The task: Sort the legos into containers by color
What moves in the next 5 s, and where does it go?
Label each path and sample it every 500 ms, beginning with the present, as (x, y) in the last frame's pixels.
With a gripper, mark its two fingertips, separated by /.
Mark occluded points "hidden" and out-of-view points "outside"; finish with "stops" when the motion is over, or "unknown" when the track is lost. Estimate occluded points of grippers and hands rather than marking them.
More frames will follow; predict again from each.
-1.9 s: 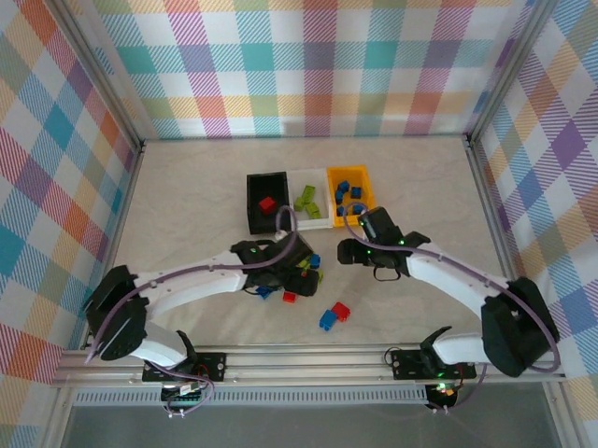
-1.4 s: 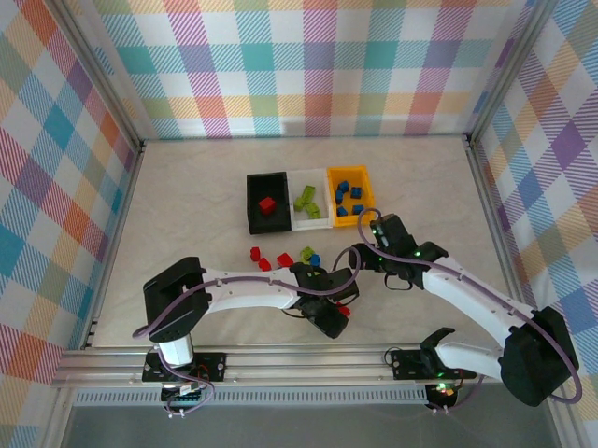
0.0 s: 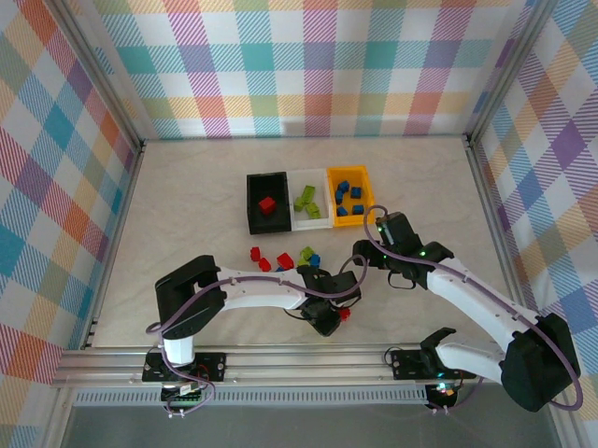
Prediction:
red lego brick: (342, 313) (342, 311) (342, 311) (342, 311) (342, 311) hidden hidden hidden hidden (262, 194) (262, 194)
robot's left gripper: (320, 318)/(327, 326) (306, 243)/(315, 246) (343, 179)/(352, 180) (345, 183)/(364, 185) (297, 202)/(330, 203) (236, 251)/(271, 248) (220, 257)/(256, 253) (208, 268)/(244, 261) (207, 269)/(243, 262) (221, 266)/(255, 259) (248, 257)/(269, 251)
robot's right gripper: (359, 252)/(386, 253) (359, 251)/(386, 253) (359, 252)/(386, 254) (356, 257)/(383, 258) (334, 284)/(360, 279) (332, 315)/(353, 306) (323, 297)/(332, 293) (268, 208)/(278, 205) (253, 192)/(273, 187) (269, 194)/(291, 189) (308, 241)/(330, 236)

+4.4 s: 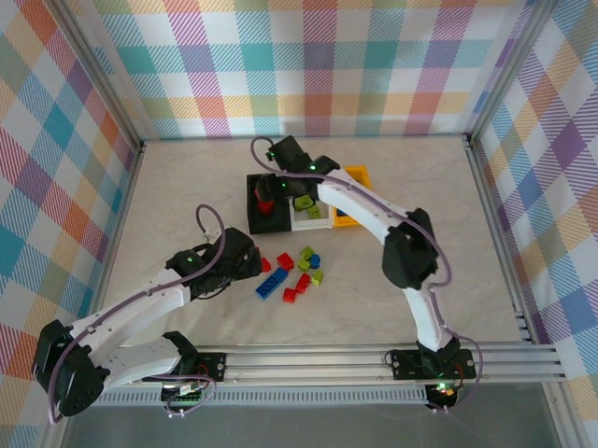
small red lego brick: (264, 265) (264, 265) (264, 266) (264, 268) hidden hidden hidden (268, 217) stops
robot's left gripper: (217, 267)/(251, 259) (244, 258)/(267, 252) (255, 260)/(268, 256) (257, 263)/(263, 261) (254, 213)/(260, 211) (263, 196)/(274, 194) (243, 215)/(269, 208) (243, 253)/(263, 248) (250, 253)/(257, 252) (258, 200)/(266, 197) (264, 196)/(271, 195)
robot's right gripper: (263, 192)/(284, 187) (303, 236)/(325, 232) (314, 238)/(337, 234) (315, 238)/(338, 234) (317, 239)/(339, 235) (321, 240)/(344, 237) stops

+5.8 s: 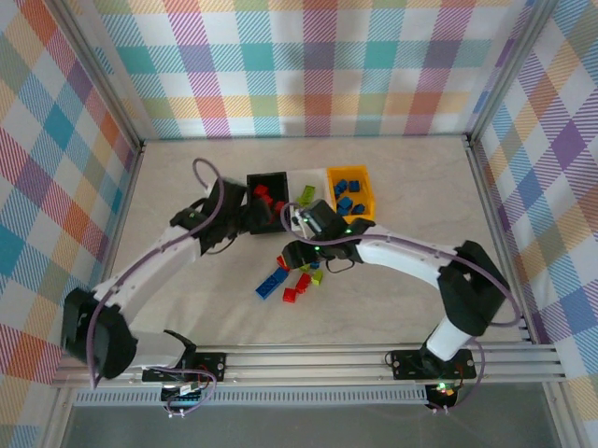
red lego brick: (285, 261) (285, 262) (286, 263) hidden hidden hidden hidden (279, 216) stops
robot's left gripper: (229, 224)/(261, 212) (210, 257)/(243, 244) (208, 258)/(240, 245) (206, 259)/(239, 246) (209, 265)/(242, 252) (221, 268)/(253, 258) (266, 288)/(296, 294) (279, 292)/(295, 298) (284, 290)/(292, 293) (262, 215)/(270, 214) (257, 199)/(276, 198)
robot's right gripper: (289, 257)/(309, 250) (274, 259)/(292, 249) (278, 263)/(289, 257) (268, 234)/(277, 229) (257, 187)/(269, 184) (262, 197)/(283, 190) (303, 243)/(327, 237) (320, 237)/(345, 234) (323, 235)/(348, 232) (324, 236)/(349, 234) (323, 243)/(349, 240)

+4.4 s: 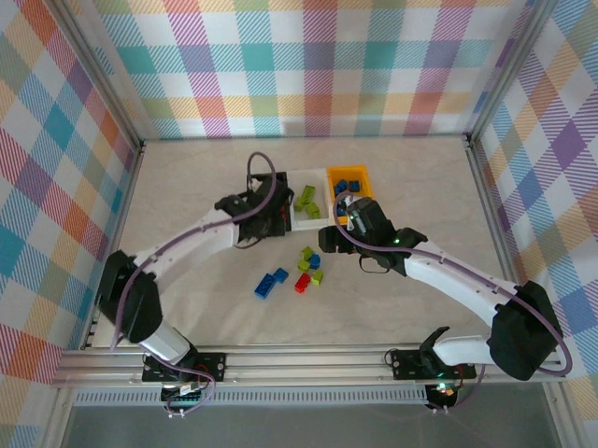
green lego brick: (317, 277) (317, 277) (317, 277) (317, 277) (317, 277) hidden hidden hidden hidden (313, 202) (313, 202)
robot's left gripper: (266, 224)/(275, 224) (258, 199)/(273, 198) (252, 200)/(284, 195) (234, 242)/(267, 236) (232, 245)/(265, 238) (232, 246)/(265, 238) (235, 259)/(267, 254) (237, 265)/(270, 260) (248, 288)/(276, 292) (253, 290)/(273, 293) (264, 282)/(274, 284)
robot's right gripper: (324, 236)/(349, 234) (324, 242)/(350, 240) (316, 258)/(340, 256) (309, 267)/(328, 265) (315, 276)/(328, 275) (325, 274)/(332, 273) (309, 205)/(315, 204) (299, 196)/(320, 196) (307, 203)/(331, 202) (318, 213)/(342, 212) (327, 222)/(351, 222)

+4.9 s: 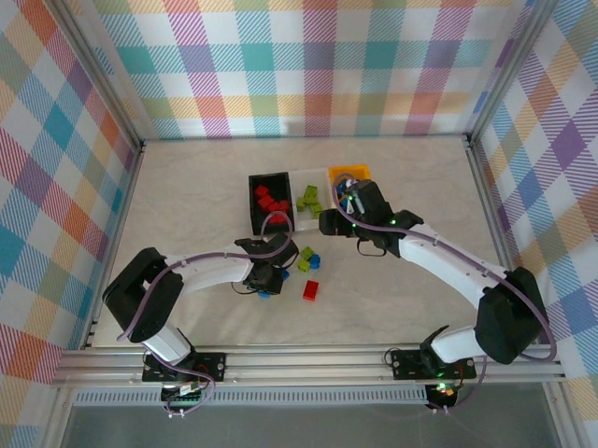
long blue lego brick: (266, 286) hidden hidden (353, 196) stops
robot's left gripper: (262, 284)/(271, 286) (305, 232)/(315, 234) (346, 182)/(355, 182) (334, 192)/(359, 192) (277, 240)/(310, 242) (266, 274)/(292, 275) (273, 273)/(291, 273) (276, 269)/(289, 269) (320, 198)/(332, 197) (339, 186)/(358, 184) (314, 197)/(345, 193)
robot's right gripper: (324, 221)/(348, 220) (345, 234)/(370, 235) (354, 243)/(380, 245) (355, 242)/(382, 243) (351, 244)/(378, 246) (350, 244)/(376, 246) (350, 244)/(376, 246) (349, 243)/(376, 244) (349, 244)/(376, 246) (350, 246)/(376, 248) (343, 252)/(369, 253)

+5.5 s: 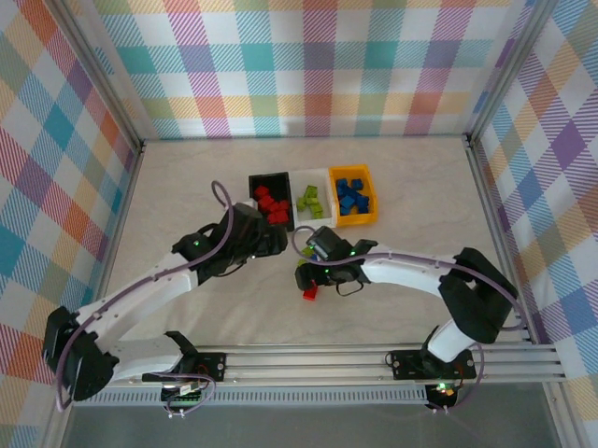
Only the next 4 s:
oblong red lego brick: (310, 290) (316, 291) hidden hidden (268, 203) stops
robot's left gripper: (246, 239)/(279, 235) (230, 251)/(264, 245) (227, 255)/(262, 250) (220, 266)/(254, 260) (218, 269)/(252, 262) (242, 270)/(273, 267) (289, 262)/(317, 265) (293, 266)/(311, 271) (298, 265)/(307, 268)
robot's right gripper: (303, 280)/(329, 274) (310, 289)/(326, 285) (309, 275)/(319, 272) (271, 201)/(281, 200) (260, 191)/(281, 188) (301, 228)/(324, 225) (333, 243)/(356, 243) (339, 238)/(363, 239) (341, 240)/(364, 241)

